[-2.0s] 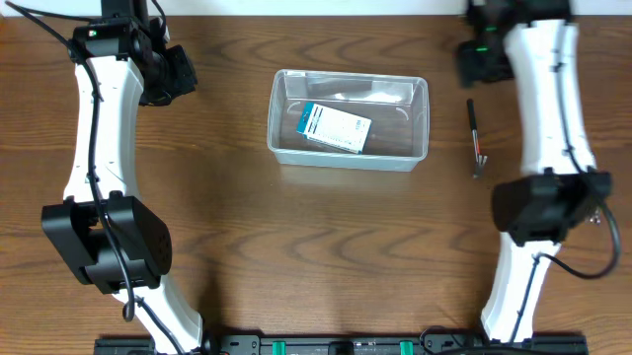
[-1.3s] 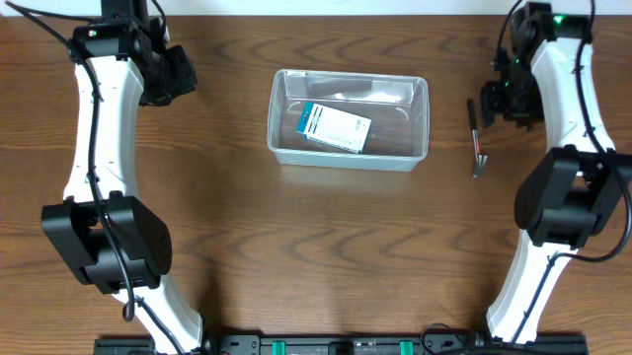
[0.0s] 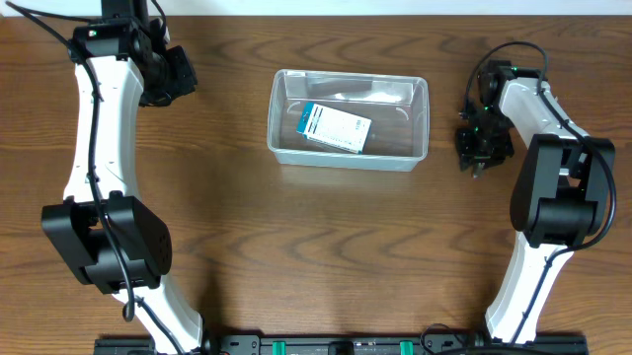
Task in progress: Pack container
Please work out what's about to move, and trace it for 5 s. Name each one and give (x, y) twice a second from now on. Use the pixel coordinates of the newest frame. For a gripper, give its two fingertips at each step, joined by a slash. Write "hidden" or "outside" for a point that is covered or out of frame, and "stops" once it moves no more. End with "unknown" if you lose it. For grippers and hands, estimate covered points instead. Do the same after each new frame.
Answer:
small black-handled hammer: (476, 138) (472, 139) (486, 72) (441, 44) (400, 80) (360, 116) (354, 123) (351, 119) (349, 119) (349, 106) (346, 116)
robot's right gripper: (463, 168)/(477, 168) (468, 168)/(472, 168) (482, 103)/(487, 103) (432, 76)/(436, 74) (378, 106)/(381, 102) (380, 147)/(383, 143) (378, 148)/(381, 145) (375, 144)/(377, 140) (375, 143)/(377, 140) (375, 131)/(377, 128) (375, 136)/(376, 132)

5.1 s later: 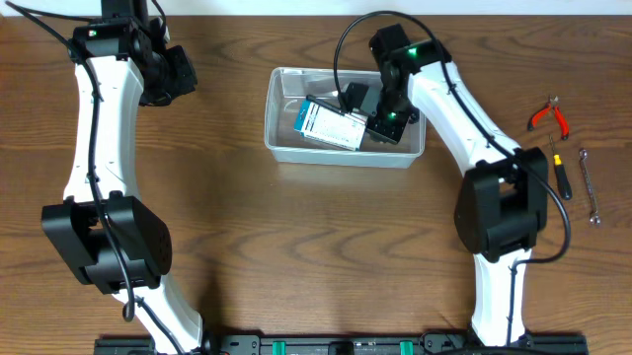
robot's right gripper: (375, 138)/(376, 134) (371, 155)/(378, 133) (369, 152)/(379, 129) (431, 77)/(463, 58) (459, 75)/(486, 69) (349, 91)/(356, 84) (339, 129)/(339, 129) (336, 121)/(336, 121) (340, 122)/(340, 122) (354, 113)/(354, 113) (357, 96)/(357, 96)

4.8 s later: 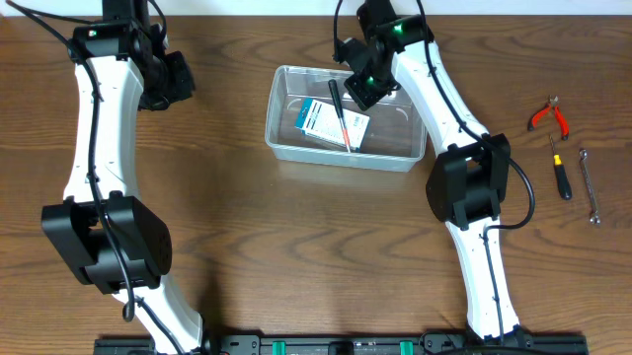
small black-handled hammer: (341, 117) (339, 118) (337, 118) (319, 128) stops
robot's right gripper: (358, 99)/(358, 99) (358, 112)/(358, 112) (340, 117)/(340, 117) (329, 142)/(329, 142) (343, 97)/(353, 88) (515, 65)/(544, 67) (532, 113)/(555, 120) (540, 105)/(557, 111) (542, 99)/(558, 105) (538, 110)/(553, 115) (539, 123)/(542, 124)

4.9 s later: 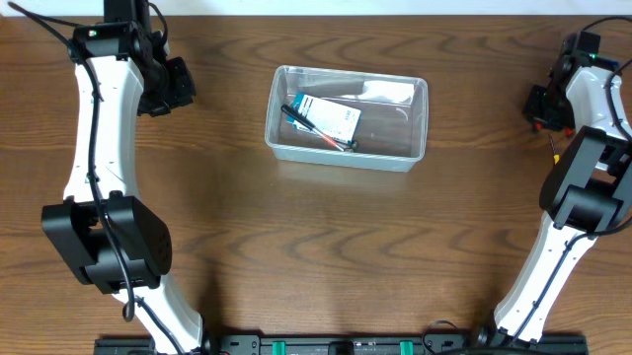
red-handled pliers: (552, 117) hidden hidden (408, 32) (373, 80) (387, 103) (393, 120) (389, 131) stops
robot's right gripper: (537, 122)/(545, 125) (538, 120)/(539, 121) (508, 31)/(510, 31) (390, 59)/(391, 58) (356, 117)/(358, 116) (382, 111)/(383, 110) (377, 133)/(382, 133) (372, 105)/(389, 103) (503, 42)/(548, 44) (560, 94)/(604, 102) (547, 128)/(585, 133)

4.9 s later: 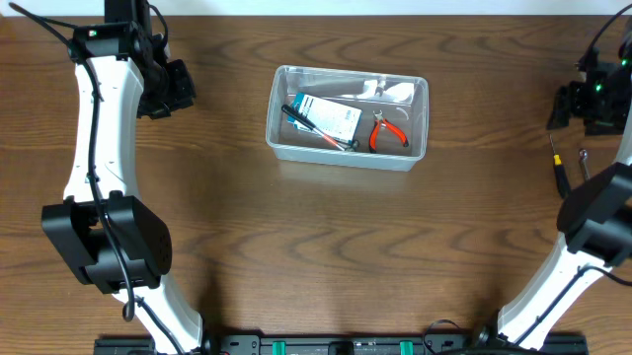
black and yellow screwdriver: (560, 171) (560, 171) (560, 171) (560, 171) (560, 171) (560, 171) (526, 139) (469, 85) (413, 32) (368, 76) (357, 110)
robot's right gripper: (550, 125)/(587, 132) (552, 174)/(593, 181) (560, 174)/(593, 174) (545, 180)/(574, 179) (545, 182)/(573, 180) (557, 181)/(566, 180) (564, 164)/(571, 164) (528, 69)/(535, 67) (403, 45)/(409, 42) (351, 82)/(356, 78) (352, 127)/(357, 124)

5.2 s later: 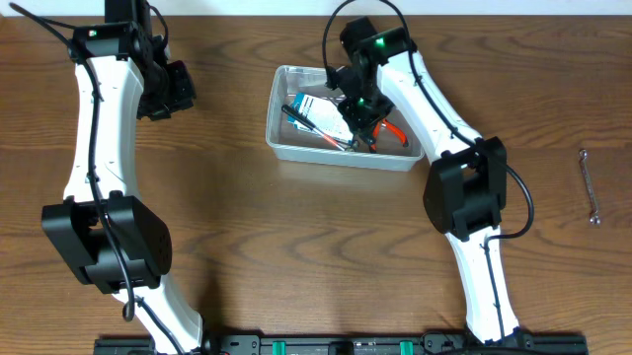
silver wrench: (590, 186) (590, 186) (590, 186) (590, 186) (590, 186) (590, 186) (588, 186) (587, 170) (543, 111) (437, 71) (355, 95)
robot's right gripper: (353, 131)/(363, 123) (378, 100)/(396, 90) (555, 91)/(583, 92) (578, 167)/(600, 169) (598, 183)/(621, 186) (595, 184)/(612, 184) (586, 193)/(595, 193) (590, 191)/(590, 191) (552, 96)/(552, 96) (408, 73)/(408, 73) (362, 105)/(362, 105)

